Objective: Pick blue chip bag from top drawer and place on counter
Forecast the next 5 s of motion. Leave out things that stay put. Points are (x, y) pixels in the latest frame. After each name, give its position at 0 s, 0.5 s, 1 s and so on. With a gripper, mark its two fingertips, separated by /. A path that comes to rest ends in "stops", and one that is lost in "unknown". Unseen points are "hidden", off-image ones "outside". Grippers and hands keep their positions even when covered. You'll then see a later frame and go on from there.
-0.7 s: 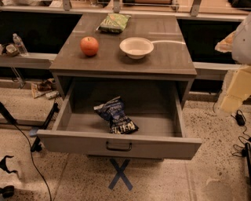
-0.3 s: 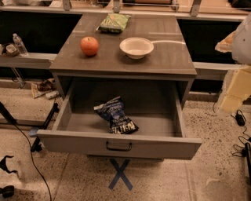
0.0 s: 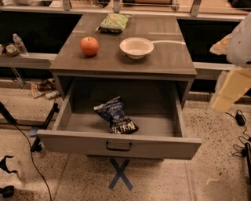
robot gripper: (214, 112)/(211, 51) (186, 108)/(197, 55) (163, 112)/(182, 68) (145, 119)/(168, 81) (132, 122)/(158, 87) (118, 122)/(146, 92) (107, 121)/(135, 94) (102, 121)/(130, 96) (104, 123)/(130, 100) (107, 123)/(124, 108) (112, 116)/(120, 108)

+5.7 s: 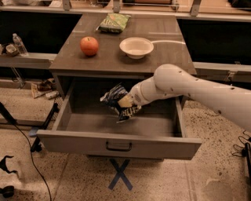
blue chip bag: (121, 102) (126, 95) (129, 93) (145, 85) (154, 70) (158, 55) (157, 50) (146, 50) (139, 52) (136, 54) (136, 54)
white bowl: (136, 47) (136, 47) (136, 47) (136, 47) (136, 47) (136, 47) (134, 46) (128, 43) (125, 42) stops
robot gripper: (119, 104)/(125, 97) (124, 95)/(131, 89) (126, 92)/(133, 86) (142, 84)/(149, 78) (151, 69)/(157, 64) (155, 54)/(161, 49) (154, 49)/(159, 45) (143, 52)/(154, 43) (137, 54)/(158, 40) (136, 54)/(165, 37) (145, 51)/(175, 35)

